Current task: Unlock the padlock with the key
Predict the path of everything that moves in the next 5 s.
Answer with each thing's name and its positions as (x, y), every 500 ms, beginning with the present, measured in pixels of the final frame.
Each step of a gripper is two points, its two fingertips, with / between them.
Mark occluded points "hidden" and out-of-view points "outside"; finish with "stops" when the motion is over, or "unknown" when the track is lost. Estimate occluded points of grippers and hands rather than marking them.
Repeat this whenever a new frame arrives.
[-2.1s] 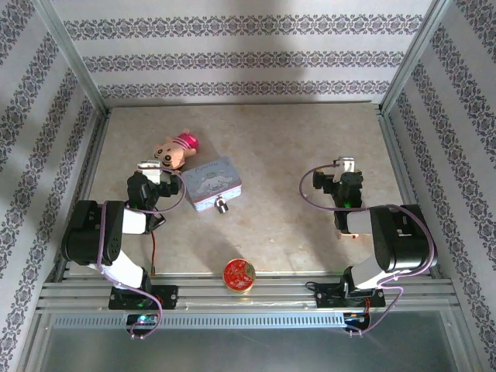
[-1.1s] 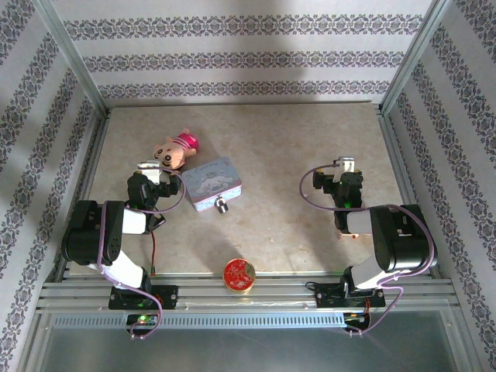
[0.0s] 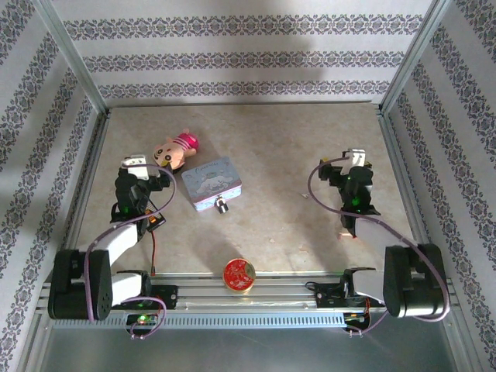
small silver key: (305, 195) (305, 195) hidden hidden hidden hidden hidden (297, 182) (286, 180) (276, 180) (273, 180)
robot's left gripper: (137, 163)/(164, 162) (139, 174)/(165, 169) (151, 195)/(172, 186) (151, 198)/(171, 186) (150, 198)/(170, 186) (148, 200)/(168, 186) (156, 190)/(175, 178) (185, 181)/(202, 172) (220, 174)/(233, 169) (247, 180)/(256, 177) (260, 175)/(268, 171)
robot's right gripper: (327, 159)/(355, 161) (325, 175)/(344, 177) (314, 197)/(329, 199) (307, 198)/(318, 200) (304, 197)/(313, 199) (308, 197)/(308, 197) (304, 188)/(304, 188) (304, 187)/(304, 187) (289, 187)/(289, 187) (281, 185)/(281, 185) (279, 185)/(279, 185)

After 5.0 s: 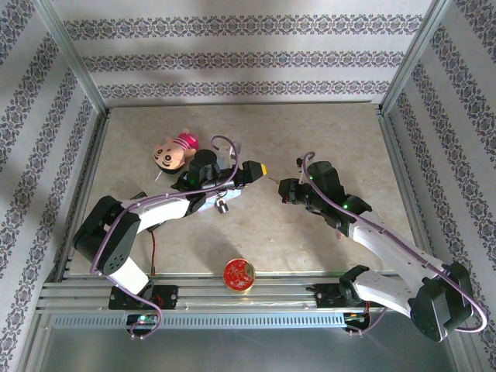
small silver key: (274, 180) (271, 179) (271, 180) (270, 179) (269, 179) (265, 178) (259, 177) (255, 178) (255, 187) stops
robot's left gripper: (260, 175)/(267, 171) (262, 174)/(268, 169) (262, 173)/(268, 169) (261, 175)/(266, 172) (266, 176)/(269, 174) (268, 176)/(268, 176) (264, 170)/(264, 170) (252, 176)/(252, 176) (253, 184)/(253, 184) (254, 188)/(254, 188) (252, 184)/(252, 184)
robot's right gripper: (279, 185)/(279, 185) (276, 185)/(276, 185) (276, 185)/(276, 185) (276, 184)/(276, 184) (274, 184)/(274, 184) (274, 184)/(274, 184) (274, 182)/(279, 183) (271, 184)/(279, 182) (261, 191)/(265, 186) (256, 193)/(258, 188) (254, 193)/(256, 189)

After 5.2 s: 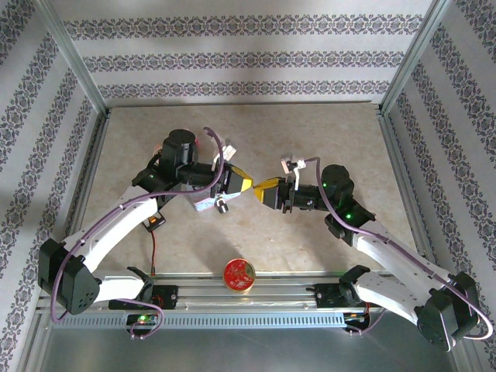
small silver key: (253, 187) (254, 186) (260, 179) (271, 177) (277, 182) (274, 191) (275, 192) stops
robot's left gripper: (252, 183)/(252, 183) (251, 179)/(251, 181) (234, 165)/(247, 174) (215, 180)/(239, 179) (208, 204)/(234, 200) (206, 210)/(231, 206) (205, 208)/(230, 203) (206, 205)/(227, 203) (207, 208)/(227, 206) (210, 207)/(225, 205) (210, 205)/(225, 203)
robot's right gripper: (254, 192)/(255, 189) (255, 189)/(255, 189) (263, 180)/(263, 180) (274, 183)/(274, 183) (277, 189)/(277, 189) (276, 195)/(276, 195) stops

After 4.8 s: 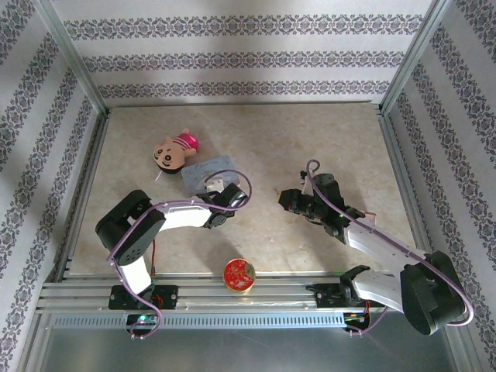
small silver key: (277, 193) (276, 194) (276, 196) (276, 197) (277, 201) (276, 210) (270, 217) (259, 221) (254, 215) (249, 214) (247, 214)
light blue tin box: (210, 181) (210, 178) (210, 176) (211, 176) (213, 178) (218, 184) (222, 185) (224, 187) stops
robot's left gripper: (210, 206)/(225, 204) (213, 199)/(226, 198) (212, 199)/(225, 198) (215, 197)/(222, 197) (220, 203)/(227, 201) (230, 207)/(237, 205) (236, 208)/(242, 205) (240, 209)/(246, 205) stops
robot's right gripper: (279, 197)/(279, 197) (278, 199)/(278, 199) (277, 199)/(277, 199) (277, 199)/(277, 199) (279, 204)/(279, 204) (277, 214)/(277, 214) (271, 219)/(271, 219) (262, 226)/(262, 226) (256, 219)/(256, 219) (250, 217)/(250, 217) (250, 217)/(250, 217)

